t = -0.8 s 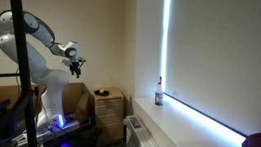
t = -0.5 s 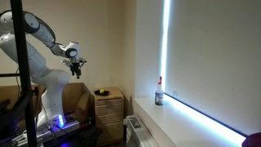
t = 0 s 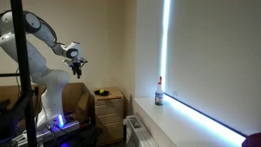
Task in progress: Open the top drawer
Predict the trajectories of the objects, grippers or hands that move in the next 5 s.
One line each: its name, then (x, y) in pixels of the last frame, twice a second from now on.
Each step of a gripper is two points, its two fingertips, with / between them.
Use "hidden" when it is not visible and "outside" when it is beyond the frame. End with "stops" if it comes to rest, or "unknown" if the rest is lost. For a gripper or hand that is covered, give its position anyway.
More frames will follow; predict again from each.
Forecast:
gripper: (79, 78)/(75, 75) (83, 91)/(80, 88) (89, 100)/(89, 96) (90, 100)/(91, 96) (98, 104)/(97, 100) (103, 102)/(103, 97) (101, 101)/(100, 96) (104, 105)/(103, 101) (105, 103)/(104, 99) (105, 104)/(104, 100) (103, 106)/(102, 101)

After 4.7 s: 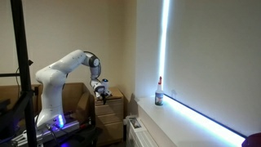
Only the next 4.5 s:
wooden top drawer: (109, 101) (109, 101) (109, 101) (109, 101) (109, 101) (109, 101) (109, 101) (109, 102) (111, 104) (113, 107)
gripper: (104, 104)/(103, 100) (103, 106)/(102, 101) (102, 107)/(102, 101) (102, 106)/(102, 101) (103, 107)/(102, 101) (103, 105)/(102, 100) (103, 106)/(103, 101) (104, 106)/(103, 101) (106, 109)/(106, 104) (106, 113)/(107, 109)

